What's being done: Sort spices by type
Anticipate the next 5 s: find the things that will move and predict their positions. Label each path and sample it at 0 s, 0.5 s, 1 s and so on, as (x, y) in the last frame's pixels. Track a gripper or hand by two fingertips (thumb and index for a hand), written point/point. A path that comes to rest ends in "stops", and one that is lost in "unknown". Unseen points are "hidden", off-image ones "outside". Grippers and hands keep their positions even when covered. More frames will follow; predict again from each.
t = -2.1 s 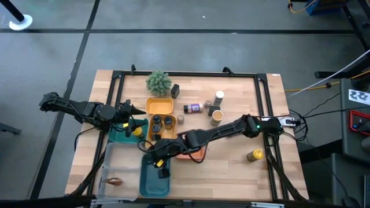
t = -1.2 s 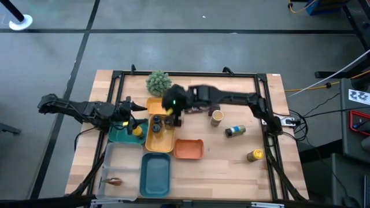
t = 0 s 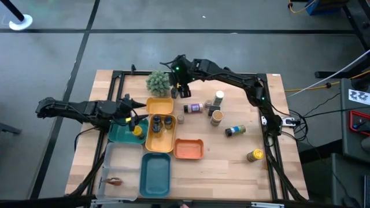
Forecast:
black spice tin: (175, 91) (175, 91) (175, 91) (175, 91) (175, 91) (175, 91) (175, 91) (174, 89) (174, 86) (173, 83) (171, 85)
human hand: (181, 207)/(184, 205) (184, 204)/(181, 201) (187, 201)/(179, 198) (190, 198)/(176, 194) (190, 198)/(176, 194) (190, 197)/(176, 193) (190, 197)/(178, 194) (191, 199)/(183, 198) outside outside outside
robot's right gripper: (175, 88)/(174, 79) (177, 90)/(175, 82) (177, 92)/(174, 84) (177, 91)/(173, 84) (176, 91)/(172, 83) (177, 92)/(173, 85) (178, 93)/(174, 87) (180, 94)/(178, 90) (179, 94)/(177, 90) stops

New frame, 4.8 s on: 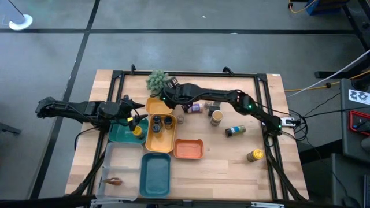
black spice tin: (172, 84) (169, 88) (168, 90) (165, 101) (165, 108) stops
robot's right gripper: (179, 92)/(176, 89) (172, 98)/(171, 94) (165, 104)/(164, 99) (166, 105)/(166, 101) (167, 110)/(166, 106) (167, 112)/(166, 107) (167, 113)/(166, 106) (167, 109)/(166, 102) (174, 106)/(173, 99) (195, 107)/(195, 100) (194, 108)/(195, 101)

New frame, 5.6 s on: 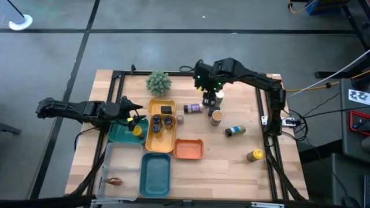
dark green-black spice tin: (214, 110) (214, 110) (214, 110) hidden hidden hidden hidden hidden hidden (175, 98) (169, 98)
robot's left gripper: (143, 108)/(146, 116) (143, 108)/(146, 116) (143, 108)/(146, 116) (143, 108)/(146, 116) (143, 108)/(146, 116) (143, 108)/(146, 116) (143, 108)/(146, 116) (143, 108)/(146, 116) (143, 108)/(146, 116) (143, 108)/(146, 116) (141, 95)/(146, 102)
robot's right gripper: (206, 97)/(208, 89) (208, 106)/(210, 99) (209, 111)/(211, 104) (211, 113)/(213, 107) (211, 112)/(213, 105) (211, 111)/(213, 105) (211, 113)/(212, 107) (211, 115)/(211, 111) (199, 107)/(200, 103) (175, 98)/(176, 94) (168, 99)/(169, 95)

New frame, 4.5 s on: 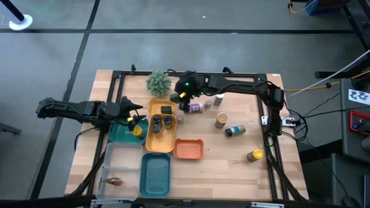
dark green-black spice tin: (176, 98) (169, 98) (168, 98) (167, 99) (167, 100) (167, 102) stops
robot's left gripper: (143, 108)/(146, 116) (141, 96)/(146, 103) (149, 92)/(155, 97) (157, 93)/(162, 98) (156, 96)/(162, 101) (157, 98)/(163, 103) stops
robot's right gripper: (176, 99)/(177, 94) (169, 99)/(169, 95) (168, 99)/(169, 94) (168, 99)/(169, 94) (167, 101)/(168, 97) (167, 102)/(168, 98) (166, 102)/(167, 96) (167, 101)/(168, 95) (174, 102)/(175, 96) stops

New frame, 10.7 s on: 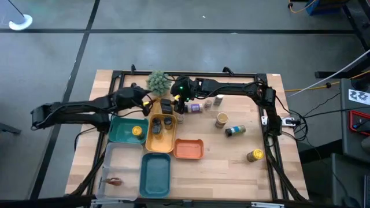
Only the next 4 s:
robot's left gripper: (152, 92)/(156, 100) (146, 91)/(150, 99) (145, 93)/(150, 101) stops
robot's right gripper: (172, 103)/(174, 96) (179, 119)/(180, 110) (178, 121)/(180, 112) (178, 123)/(180, 114) (178, 123)/(179, 116) (180, 124)/(181, 118) (183, 122)/(185, 115) (183, 140)/(185, 133) (179, 150)/(182, 143)

